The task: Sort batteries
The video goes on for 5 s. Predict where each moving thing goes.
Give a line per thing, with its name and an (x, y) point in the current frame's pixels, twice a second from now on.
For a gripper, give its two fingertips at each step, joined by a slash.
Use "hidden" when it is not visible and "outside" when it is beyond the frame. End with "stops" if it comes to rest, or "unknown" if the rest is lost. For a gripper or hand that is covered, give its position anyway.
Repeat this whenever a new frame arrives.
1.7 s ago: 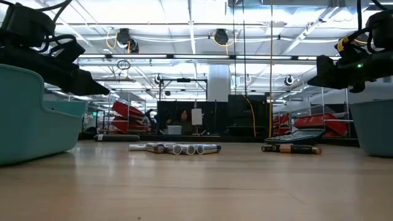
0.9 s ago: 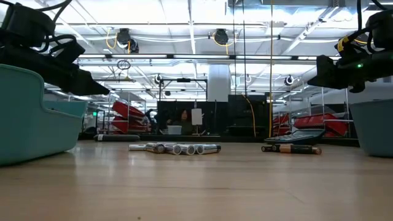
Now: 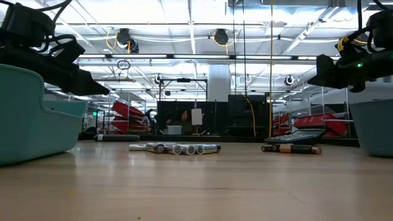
teal plastic basket: (32, 115) (32, 115) (32, 115) (32, 115) (32, 115) (32, 115) (31, 113) (29, 102) (28, 101) (33, 113) (42, 120)
robot's left gripper: (103, 89)/(109, 92) (103, 89)/(109, 92) (102, 91)/(110, 90) (103, 89)/(112, 84) (113, 55)/(117, 46) (119, 37)/(118, 24) (95, 76)/(92, 73) (59, 100)/(47, 101) (63, 115)/(49, 128) (69, 109)/(59, 122) (79, 96)/(75, 110)
robot's right gripper: (309, 82)/(309, 82) (309, 60)/(309, 60) (301, 64)/(301, 64) (292, 64)/(294, 68) (275, 18)/(275, 26) (270, 20)/(270, 30) (269, 50)/(270, 55) (274, 57)/(274, 61) (277, 60)/(277, 64) (275, 60)/(276, 63) (270, 58)/(272, 57)

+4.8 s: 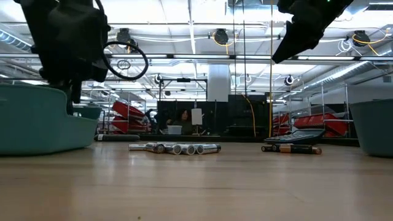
black and copper battery: (296, 149) (296, 149) (296, 149) (296, 149) (296, 149) (294, 149) (297, 148) (300, 128) hidden hidden hidden
robot's left gripper: (77, 103)/(71, 117) (82, 76)/(79, 87) (166, 52)/(170, 44) (179, 45)/(190, 33) (172, 51)/(183, 42) (170, 54)/(181, 46) (168, 57)/(178, 50) (173, 55)/(181, 48) (173, 58)/(181, 47) (173, 59)/(179, 47) (173, 62)/(179, 49)
robot's right gripper: (272, 60)/(274, 62) (266, 55)/(266, 57) (289, 95)/(281, 96) (321, 122)/(311, 119) (303, 140)/(296, 138) (302, 153)/(296, 151) (305, 164)/(298, 160) (303, 131)/(302, 131) (382, 63)/(379, 64) outside (379, 98)/(363, 94)

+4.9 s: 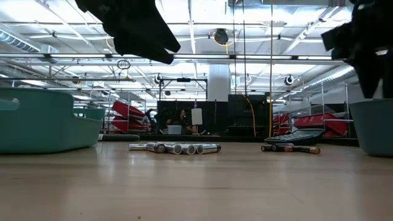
blue-grey plastic basket: (384, 128) (380, 128) (377, 128) (368, 128) (358, 128) (354, 128) stops
black and copper battery: (271, 149) (271, 149) (271, 149) (271, 149) (271, 149) (271, 149) (271, 149) (271, 149) (271, 149) (269, 142) (274, 110)
black and copper battery: (282, 147) (282, 147) (282, 147) (282, 147) (282, 147) (282, 147) (282, 147) (282, 147) (284, 147) (289, 148) (305, 149)
black and copper battery: (286, 149) (286, 149) (286, 149) (286, 149) (286, 149) (286, 149) (286, 149) (286, 149) (287, 149) (293, 149) (305, 150)
robot's left gripper: (173, 61)/(180, 49) (169, 66)/(175, 55) (170, 65)/(175, 56) (168, 67)/(173, 58) (165, 72)/(169, 64) (164, 72)/(168, 62) (151, 55)/(149, 41) (136, 72)/(133, 64) (132, 78)/(127, 73) (132, 79)/(127, 74) (130, 82)/(126, 76)
robot's right gripper: (389, 100)/(371, 97) outside (375, 140)/(366, 137) (346, 144)/(343, 141) (325, 136)/(324, 136) (293, 81)/(291, 82) (275, 127)/(267, 124) (267, 143)/(260, 140) (270, 152)/(262, 149) (264, 153)/(263, 153) (262, 98)/(262, 98)

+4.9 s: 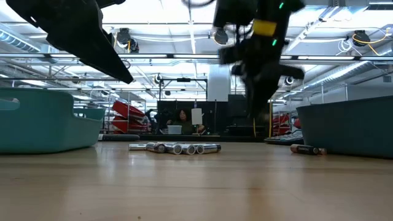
black and copper battery: (259, 116) (331, 84) hidden hidden hidden hidden hidden hidden hidden hidden hidden
black and copper battery: (305, 149) (305, 149) (305, 149) (305, 149) (305, 149) (305, 149) (288, 149) (280, 149) (293, 125) (315, 86) hidden
robot's left gripper: (132, 82)/(129, 77) (131, 80)/(127, 72) (134, 77)/(130, 68) (133, 78)/(130, 68) (133, 79)/(129, 70) (131, 79)/(126, 70) stops
robot's right gripper: (252, 115)/(252, 115) (320, 86)/(320, 86) (325, 81)/(316, 83) (315, 112)/(289, 109) (310, 136)/(284, 132) (317, 149)/(293, 144) (314, 157)/(291, 150) (296, 156)/(278, 148) (286, 155)/(285, 155) (306, 92)/(305, 92) (343, 79)/(331, 81)

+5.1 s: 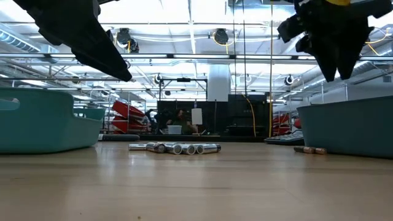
black and copper battery: (305, 150) (305, 150) (305, 150) (305, 150) (305, 150) (298, 150) (235, 148) (228, 149) stops
black and copper battery: (316, 150) (316, 150) (316, 150) (315, 150) (313, 150) (305, 150) (309, 150) (348, 152) (348, 152) (349, 153) (319, 144)
robot's left gripper: (131, 79)/(125, 69) (135, 81)/(132, 71) (134, 83)/(131, 72) (133, 83)/(130, 73) (132, 84)/(128, 73) (131, 85)/(127, 73) (130, 85)/(125, 73) (123, 86)/(115, 72) (125, 84)/(119, 69) (125, 85)/(119, 71) (131, 78)/(129, 57)
robot's right gripper: (346, 79)/(332, 81) (308, 108)/(290, 106) (317, 132)/(290, 128) (328, 150)/(299, 145) (317, 157)/(294, 154) (303, 157)/(297, 156) (278, 137)/(278, 137) (330, 126)/(319, 126) (364, 138)/(333, 135) (359, 161)/(355, 160) (319, 143)/(319, 143)

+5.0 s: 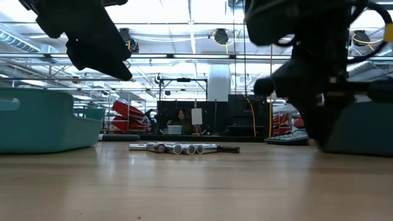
black and copper battery: (228, 149) (228, 149) (228, 149) (228, 149) (228, 149) (228, 149) (231, 149) (254, 134) (312, 74) hidden hidden
black and copper battery: (319, 144) (302, 82) (341, 64) hidden hidden hidden hidden hidden hidden hidden hidden
silver battery: (209, 149) (209, 149) (209, 149) (209, 149) (209, 149) (209, 149) (210, 149) (220, 152) (253, 157) (303, 164) (353, 172)
silver battery: (185, 149) (185, 149) (185, 149) (185, 149) (185, 149) (185, 149) (183, 149) (173, 149) (172, 149) (174, 149) (177, 149)
silver battery: (172, 149) (172, 149) (172, 149) (172, 149) (172, 149) (172, 149) (170, 149) (163, 149) stops
silver battery: (155, 148) (155, 148) (155, 148) (155, 148) (155, 148) (155, 148) (154, 148) (148, 148) stops
robot's left gripper: (131, 78)/(129, 57) (130, 78)/(129, 57) (131, 78)/(129, 57) (132, 77)/(128, 58) (138, 79)/(138, 62) (136, 82)/(135, 67) (136, 82)/(135, 67) (137, 80)/(135, 65) (159, 99)/(159, 81) (172, 88)/(174, 67) (168, 93)/(170, 74)
robot's right gripper: (319, 143)/(319, 143) (302, 86)/(302, 86) (342, 67)/(342, 68) (336, 77)/(325, 78) (246, 85)/(241, 85) (221, 129)/(220, 128) (232, 159)/(230, 157) (257, 137)/(257, 137) (339, 81)/(339, 81) (373, 78)/(359, 82) (366, 102)/(323, 99)

